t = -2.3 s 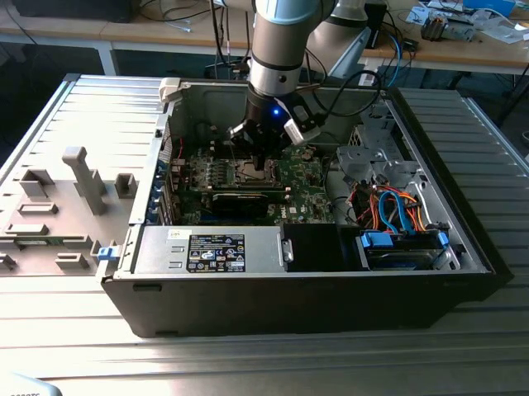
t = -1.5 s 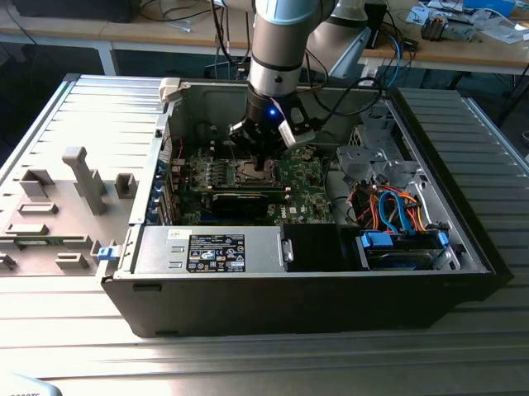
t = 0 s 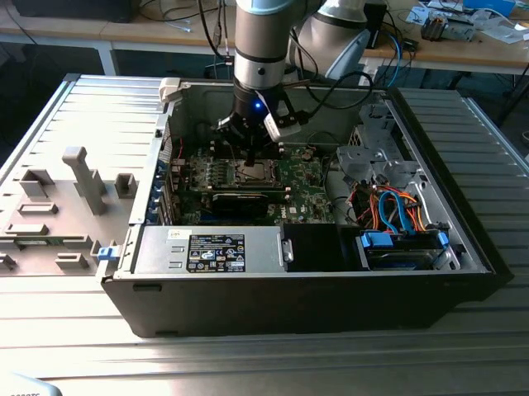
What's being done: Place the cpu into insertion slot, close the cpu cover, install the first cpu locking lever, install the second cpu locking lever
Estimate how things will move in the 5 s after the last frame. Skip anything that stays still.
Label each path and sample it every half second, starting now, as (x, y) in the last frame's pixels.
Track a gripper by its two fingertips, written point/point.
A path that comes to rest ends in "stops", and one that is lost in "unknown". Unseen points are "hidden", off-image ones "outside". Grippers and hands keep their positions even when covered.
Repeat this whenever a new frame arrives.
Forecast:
gripper: (250, 163)/(250, 163) (250, 163)/(250, 163) (252, 164)/(252, 164) (251, 163)/(251, 163) (248, 162)/(248, 162) (242, 161)/(242, 161) (238, 156)/(237, 156) (231, 154)/(231, 154) (223, 150)/(223, 150) (223, 145)/(223, 145) (220, 143)/(219, 143)

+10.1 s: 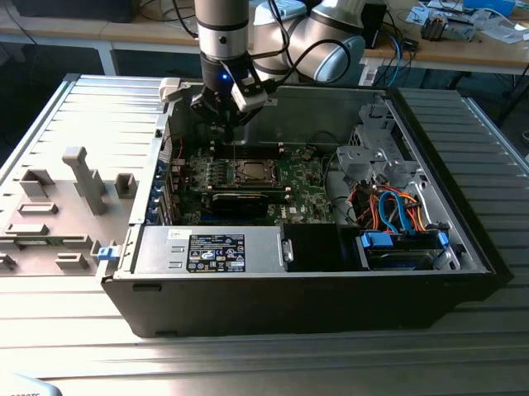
metal cpu locking lever: (234, 148) (234, 148) (235, 148) (241, 150) (250, 151) stops

